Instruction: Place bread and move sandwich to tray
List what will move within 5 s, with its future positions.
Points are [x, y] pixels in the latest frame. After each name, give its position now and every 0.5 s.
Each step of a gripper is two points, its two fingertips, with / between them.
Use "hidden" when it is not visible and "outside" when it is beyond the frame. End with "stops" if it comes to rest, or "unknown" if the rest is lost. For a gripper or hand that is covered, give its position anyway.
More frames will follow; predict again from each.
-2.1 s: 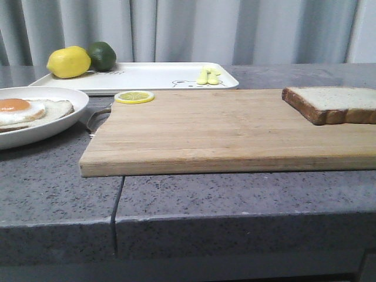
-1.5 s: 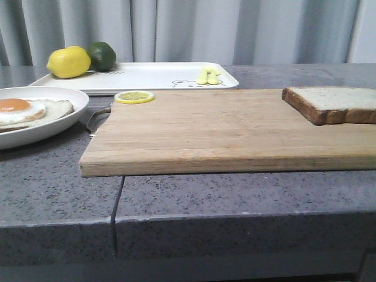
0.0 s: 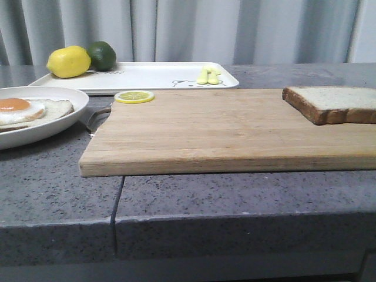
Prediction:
plain bread slice: [336, 105] [336, 105] [336, 105] [336, 105] [336, 105] [335, 103] [332, 100] [330, 97] [326, 63] [322, 15] hidden

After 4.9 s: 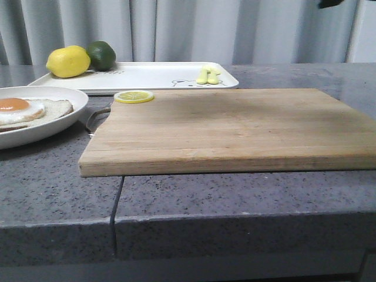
plain bread slice: hidden [48, 22] [25, 57] [25, 86] [24, 90] [27, 92] stops
robot's right gripper: outside [107, 9]/[107, 10] [72, 49]/[73, 51] [73, 77]/[74, 78] [68, 81]/[69, 82] [71, 64]/[83, 81] outside outside outside outside outside

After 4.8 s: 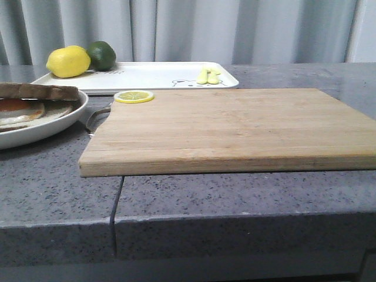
plain bread slice: [29, 92] [29, 92] [29, 92] [29, 92] [29, 92] [29, 92] [27, 80] hidden [63, 3] [111, 16] [139, 31]
round white plate: [21, 116] [21, 116] [21, 116] [21, 116] [21, 116] [21, 116] [19, 107] [23, 57] [46, 19] [99, 34] [129, 49]
fried egg: [14, 110] [14, 110] [14, 110] [14, 110] [14, 110] [14, 110] [10, 98] [14, 47] [39, 8] [100, 27] [131, 43]
egg-topped bread slice: [25, 116] [25, 116] [25, 116] [25, 116] [25, 116] [25, 116] [22, 107] [25, 56] [47, 17] [99, 34] [130, 49]
robot's left gripper: outside outside outside outside outside outside outside outside outside [54, 24]/[55, 23] [96, 46]/[97, 45]

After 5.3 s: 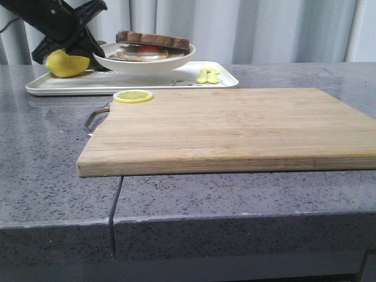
plain bread slice: [153, 41] [157, 47] [155, 51] [153, 56] [151, 58] stops
round white plate: [144, 58] [148, 64] [145, 68] [145, 72] stops
fried egg: [146, 53] [148, 59] [146, 63] [146, 67] [147, 70] stops
egg-topped bread slice: [145, 58] [149, 63] [146, 68] [146, 71] stops
robot's left gripper: [106, 57]/[107, 57] [109, 63]/[110, 62] [107, 65]/[107, 65] [108, 76]/[109, 76] [106, 77]/[112, 73] [100, 75]/[114, 65] [78, 37]/[94, 32] outside outside outside outside

